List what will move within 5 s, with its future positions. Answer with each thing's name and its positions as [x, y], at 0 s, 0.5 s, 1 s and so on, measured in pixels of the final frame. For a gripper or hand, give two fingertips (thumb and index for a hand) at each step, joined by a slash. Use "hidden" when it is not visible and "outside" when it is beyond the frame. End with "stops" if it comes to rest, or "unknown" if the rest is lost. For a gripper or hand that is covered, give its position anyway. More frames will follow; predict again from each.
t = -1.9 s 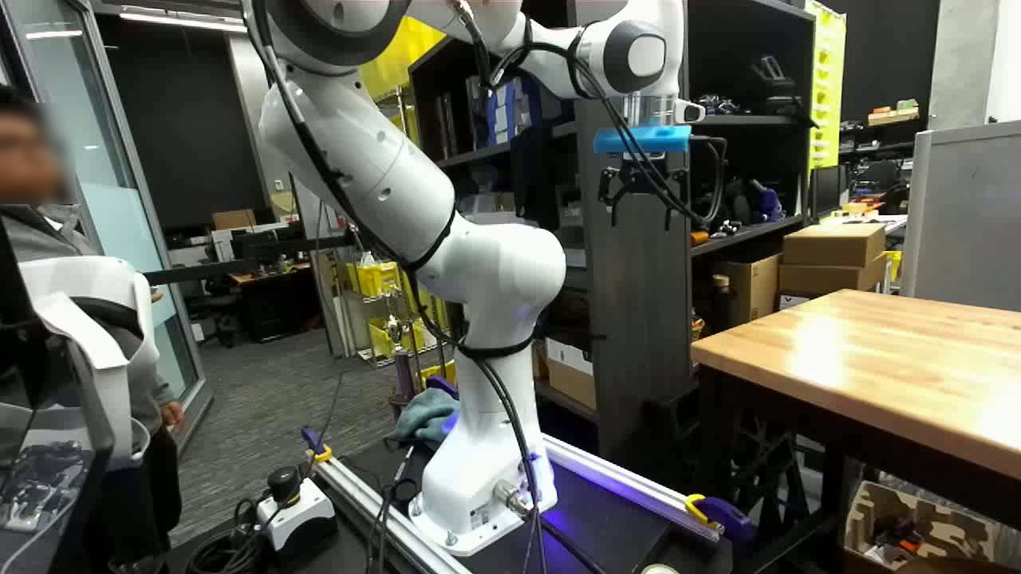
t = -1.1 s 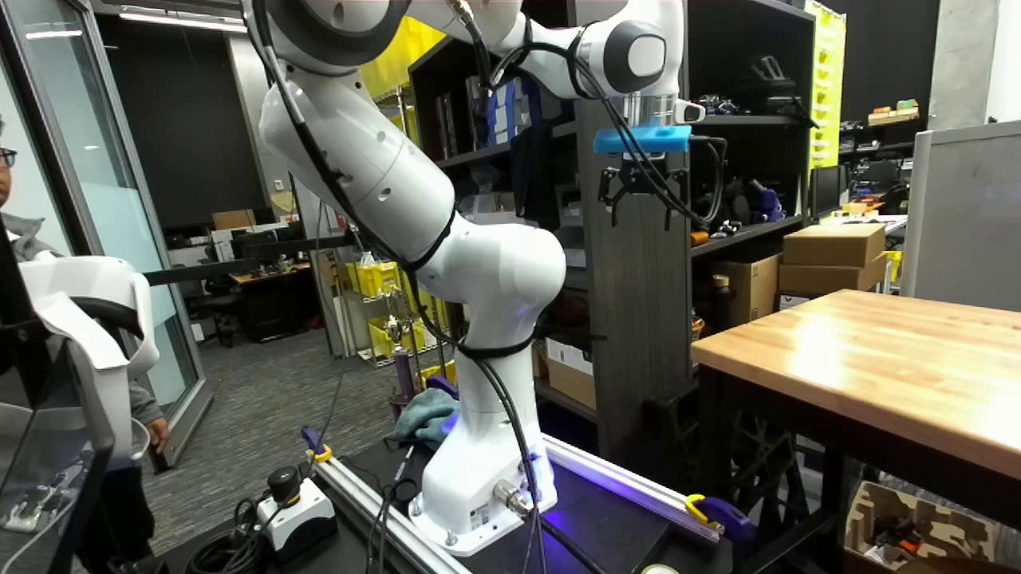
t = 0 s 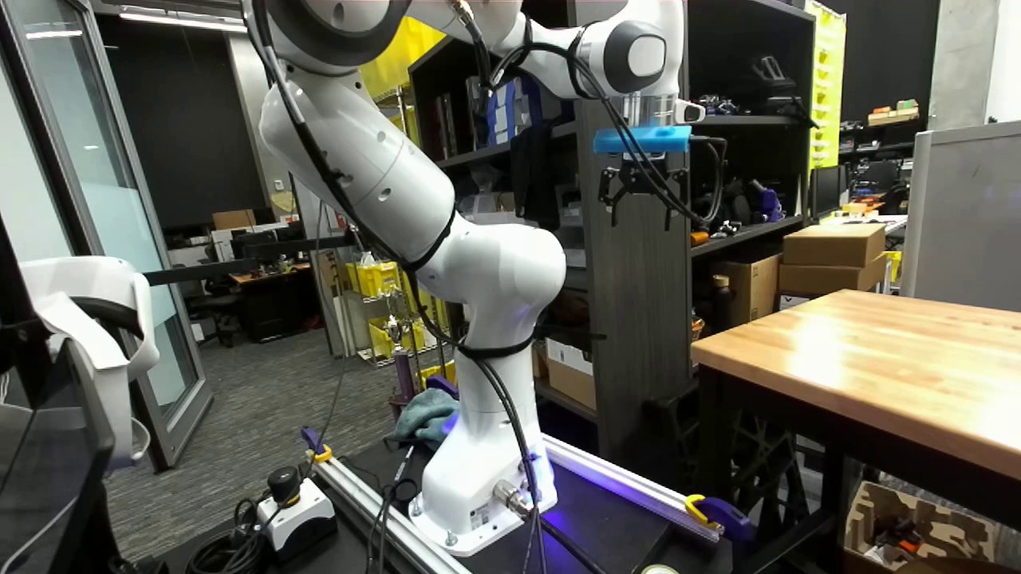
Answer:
human hand: outside outside outside outside outside outside [5, 215]/[21, 225] [4, 211]/[18, 219] [2, 205]/[12, 210] [2, 197]/[11, 201] [10, 197]/[23, 198]
gripper: [666, 230]/[618, 226] [666, 230]/[618, 226] [666, 230]/[618, 226] [666, 230]/[618, 226] [662, 232]/[614, 228] [616, 238]/[570, 232] [529, 246]/[489, 235] [492, 235]/[459, 218] [492, 212]/[462, 194] [492, 194]/[463, 176] [488, 183]/[459, 165]

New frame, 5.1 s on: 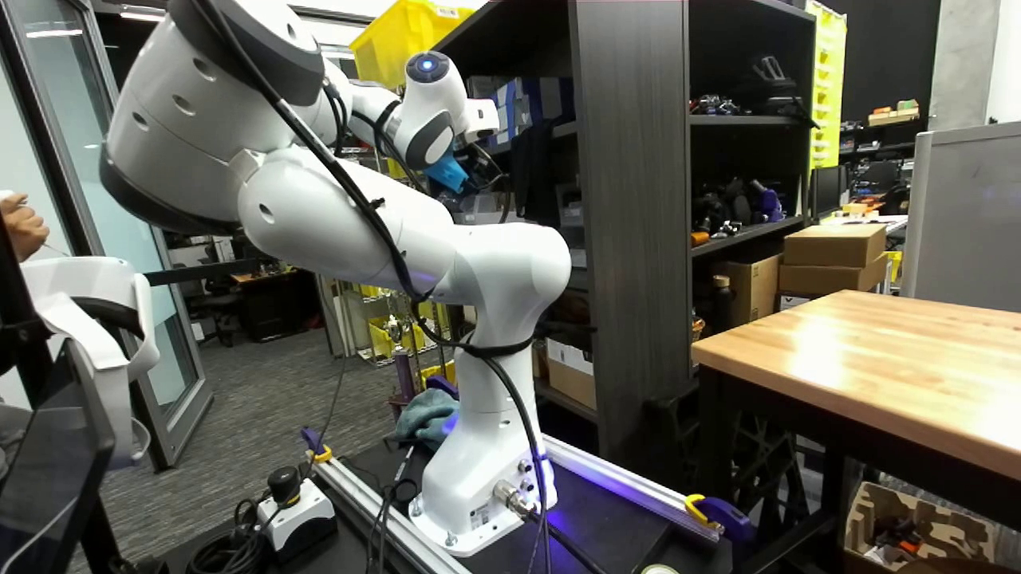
white VR controller: [6, 210] [32, 219] [58, 223] [77, 225] [78, 234] [79, 241] [90, 240] [100, 240] [107, 240] [106, 242] [90, 236]
human hand: [13, 198]/[27, 198] [43, 207]/[62, 204] [66, 213]/[85, 210] [83, 215]/[102, 212] [84, 222]/[103, 221] [85, 229]/[104, 228] [95, 229]/[116, 227] [106, 228]/[127, 227] [112, 230]/[135, 229] [110, 233]/[133, 233] [96, 228]/[120, 229]
gripper: [486, 182]/[457, 164] [483, 176]/[452, 162] [489, 177]/[459, 167] [486, 185]/[458, 178] [491, 170]/[462, 169] [494, 169]/[466, 174] [513, 160]/[487, 167] [538, 158]/[514, 164] [541, 160]/[517, 167] [541, 167]/[521, 173] [536, 169]/[531, 171]

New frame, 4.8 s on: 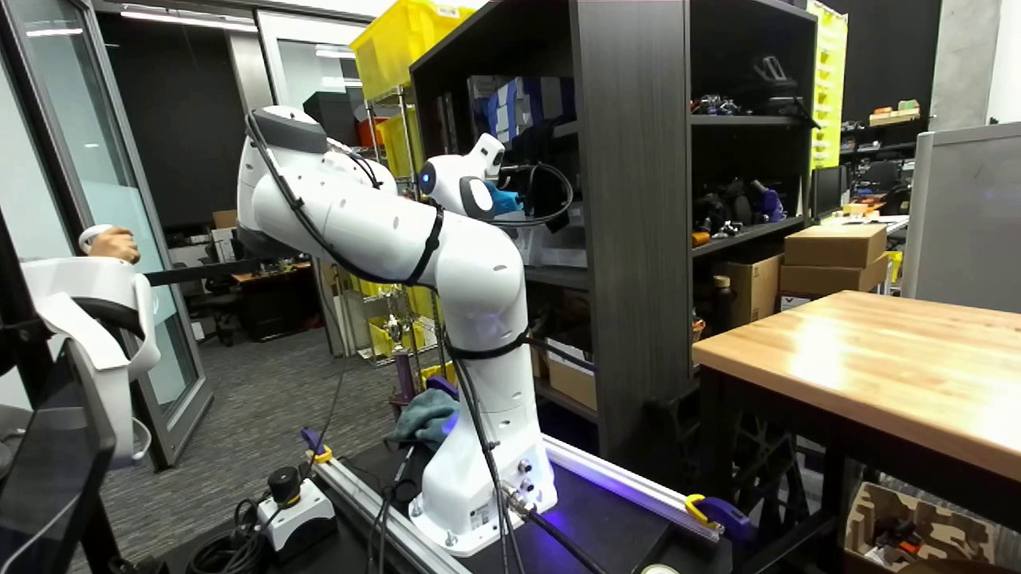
black cloth: [544, 167] [546, 169] [548, 172] [556, 180] [567, 188] [592, 201] [676, 291] [693, 301] [697, 260] [701, 209] [692, 181]
white VR controller: [102, 242] [72, 227] [40, 213] [10, 209] hidden hidden hidden hidden hidden hidden hidden
human hand: [107, 233]/[131, 234] [80, 221]/[104, 221] [49, 210]/[74, 209] [12, 211]/[34, 214] [5, 220]/[24, 226] outside outside outside outside outside outside
gripper: [538, 168]/[527, 172] [536, 171]/[536, 171] [541, 174]/[540, 174] [550, 189]/[549, 189] [569, 195]/[568, 195] [604, 166]/[603, 166] [661, 146]/[660, 145] [676, 151]/[674, 150] [690, 96]/[689, 96] [686, 30]/[684, 29] outside

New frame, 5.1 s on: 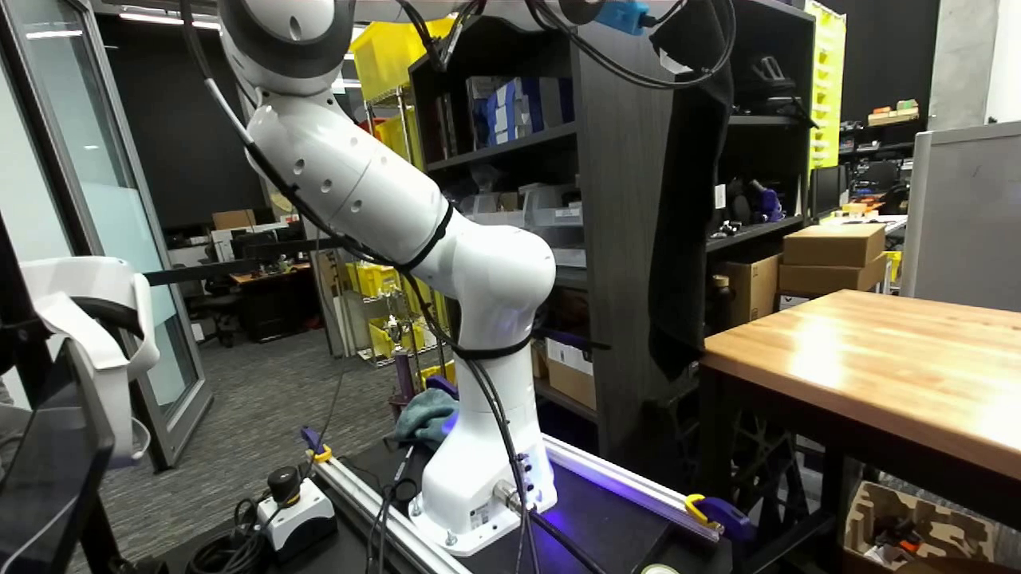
black cloth: [691, 179] [719, 180] [737, 178] [754, 176] [757, 189] [759, 203] [769, 226] [776, 258] [772, 284] [767, 310] [762, 321]
white VR controller: hidden [2, 92] [3, 95] [5, 99] [9, 135] [14, 174] hidden hidden hidden hidden hidden
gripper: outside outside outside outside [776, 28]/[775, 28] [783, 56]/[782, 56] [796, 85]/[795, 85] [786, 161]/[785, 161] [768, 212]/[767, 212] [735, 264]/[734, 264] [706, 311]/[705, 310]

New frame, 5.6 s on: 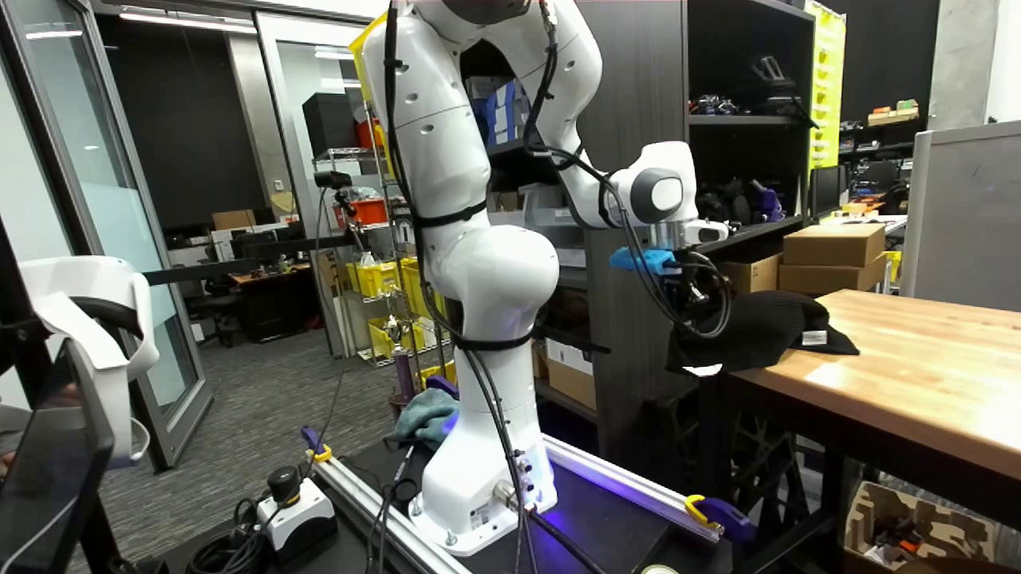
black cloth: [756, 330] [753, 324] [755, 322] [764, 322] [766, 327] [766, 329] [765, 330] [763, 324] [767, 317] [778, 321] [789, 325]
white VR controller: hidden [13, 413] [14, 387] [11, 392] hidden hidden hidden [137, 407] hidden hidden hidden
human hand: outside [7, 381]/[24, 391] [11, 407]/[30, 415] [8, 431]/[25, 437] [5, 437]/[19, 442] [5, 433]/[21, 437] [5, 429]/[21, 434] outside [3, 429]/[18, 437] outside outside
gripper: [683, 338]/[682, 337] [680, 296]/[679, 295] [689, 281]/[688, 280] [749, 271]/[749, 271] [755, 287]/[754, 286] [763, 317]/[762, 317] [758, 326]/[757, 325] [747, 287]/[746, 286] [769, 282]/[768, 282] [825, 321]/[824, 321] [842, 318]/[841, 318]

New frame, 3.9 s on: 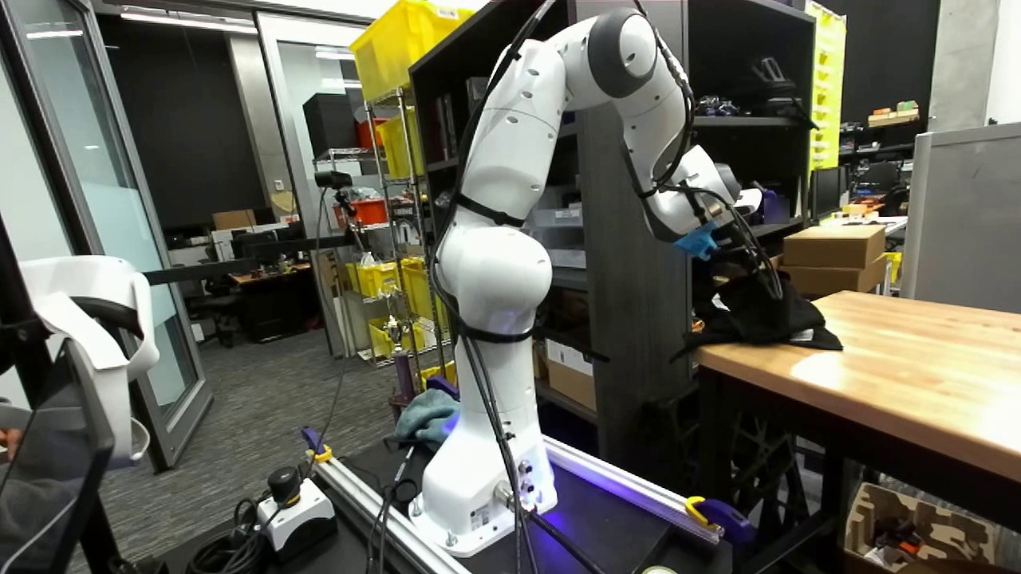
black cloth: [764, 316] [775, 320] [786, 324] [796, 328] [802, 330] [788, 329] [776, 328] [774, 329] [783, 331] [793, 335] [800, 335]
gripper: [758, 276]/[757, 276] [815, 313]/[814, 313] [834, 322]/[834, 322] [863, 318]/[863, 317] [882, 321]/[882, 320] [865, 334]/[865, 334] [810, 333]/[810, 333] [818, 336]/[818, 336] [839, 339]/[840, 339] [864, 355]/[864, 354] [894, 363]/[898, 358]

